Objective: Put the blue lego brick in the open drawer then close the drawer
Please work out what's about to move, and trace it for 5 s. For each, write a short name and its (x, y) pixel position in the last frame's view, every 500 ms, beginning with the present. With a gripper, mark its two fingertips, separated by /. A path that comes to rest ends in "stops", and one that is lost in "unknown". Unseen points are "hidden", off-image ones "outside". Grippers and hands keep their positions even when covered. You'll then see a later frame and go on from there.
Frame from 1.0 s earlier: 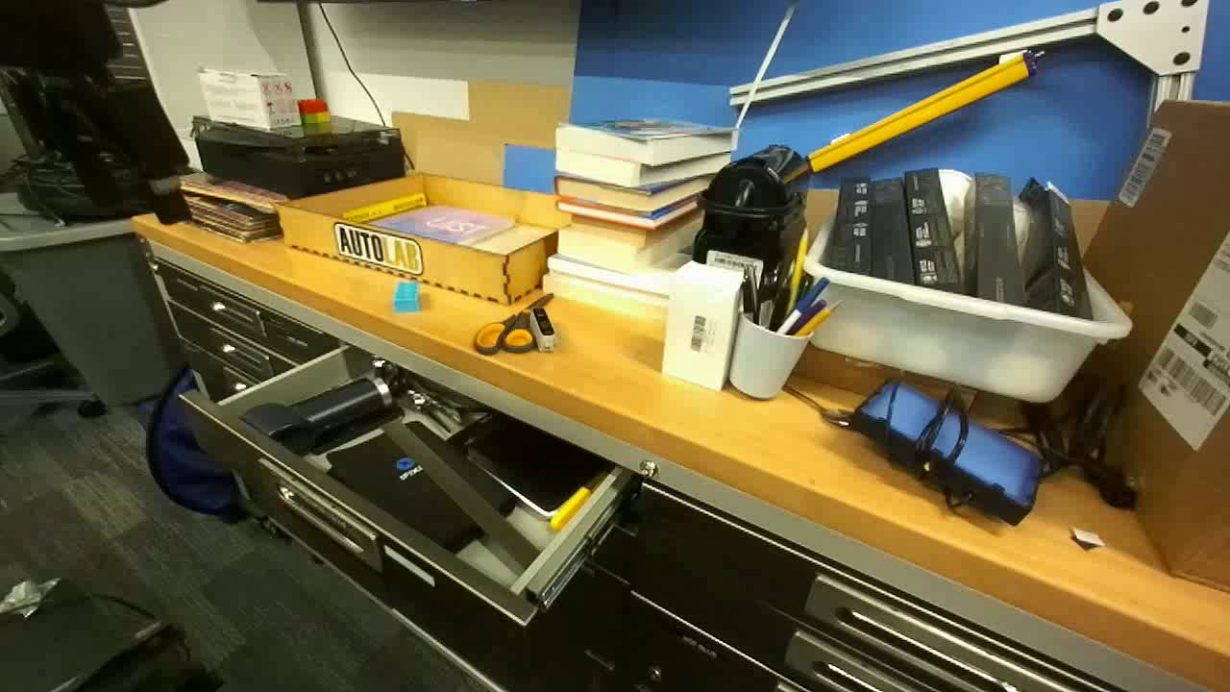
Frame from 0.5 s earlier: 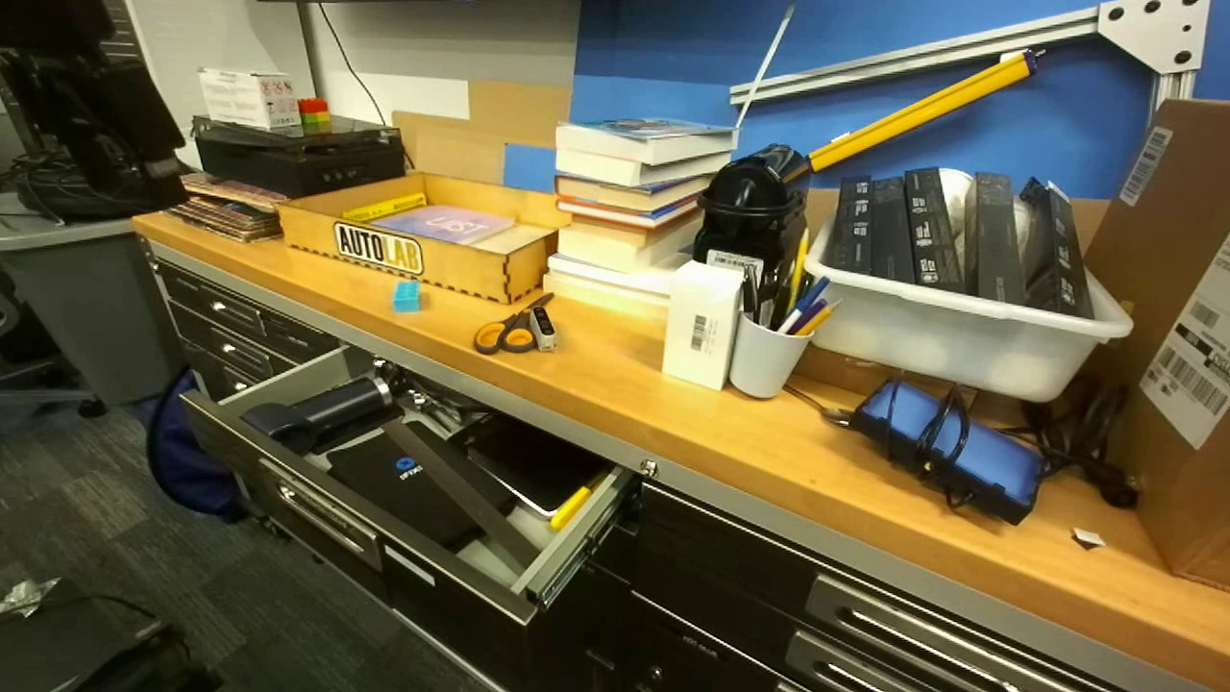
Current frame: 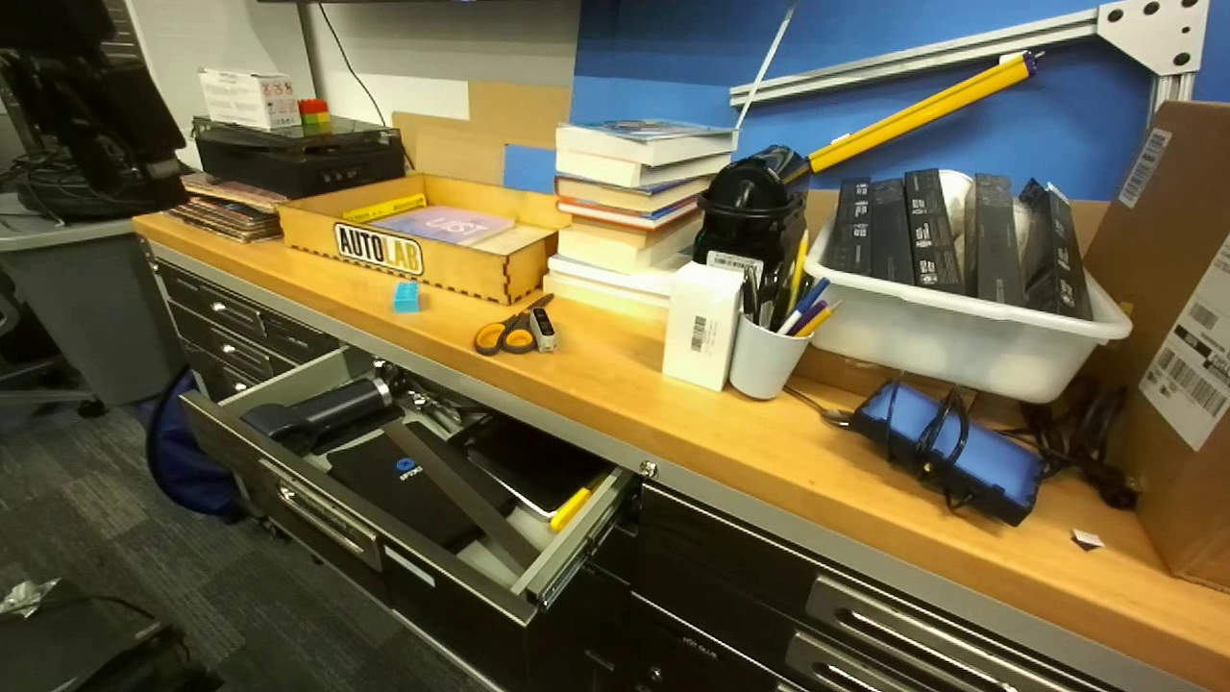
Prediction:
blue lego brick: (406, 296) (406, 296) (406, 296) (406, 296) (406, 296) (406, 296) (406, 296) (404, 297) (385, 315) (366, 333) (355, 355)
gripper: (179, 202)/(117, 188) (179, 202)/(117, 188) (236, 187)/(172, 180) (347, 191)/(285, 185) (390, 247)/(334, 237) (405, 285)/(353, 274) (429, 288)/(383, 278) (434, 300)/(392, 288) (425, 298)/(408, 289) (405, 305)/(395, 295) (384, 356)/(382, 344)

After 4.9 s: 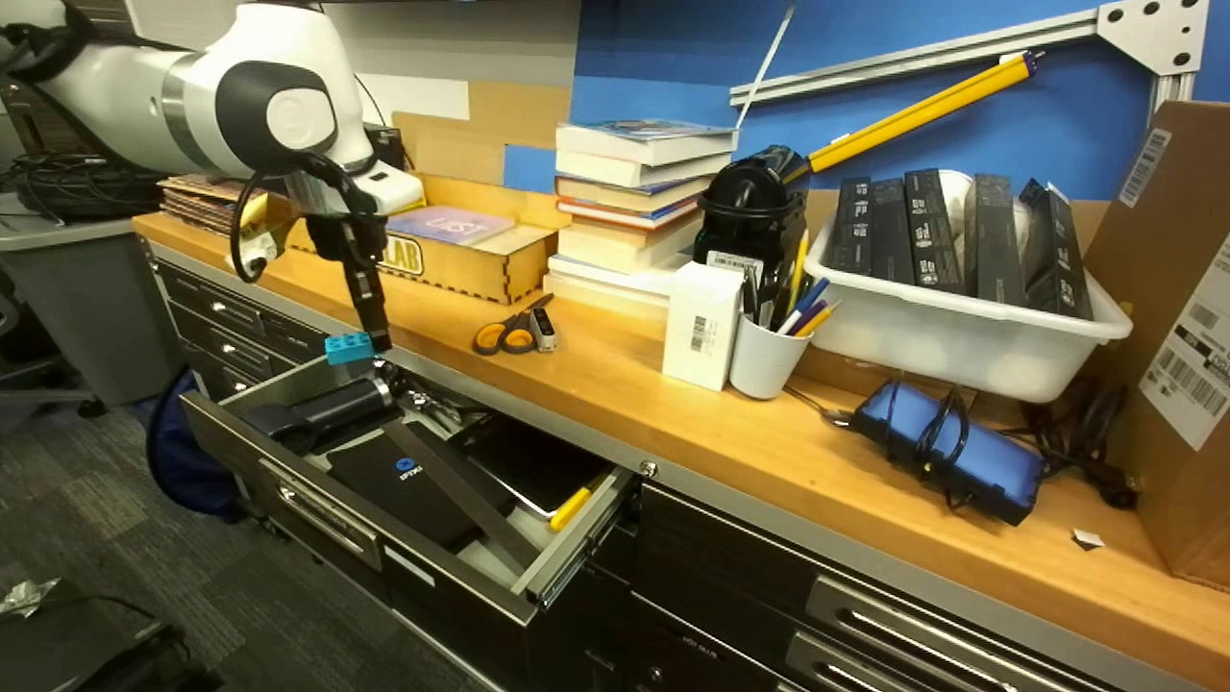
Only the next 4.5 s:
blue lego brick: (350, 348) (389, 402) (423, 450) (423, 450) hidden hidden hidden hidden hidden hidden
black drawer with metal handle: (407, 477) (407, 477) (407, 477) (407, 477) (427, 472) (464, 463) (492, 455) (505, 449) stops
gripper: (384, 348)/(380, 335) (416, 394)/(418, 375) (382, 409)/(390, 364) (235, 487)/(250, 434) (250, 542)/(260, 489) (326, 502)/(341, 451) (390, 476)/(410, 427) (420, 471)/(444, 424) (412, 460)/(436, 413) (309, 379)/(317, 338)

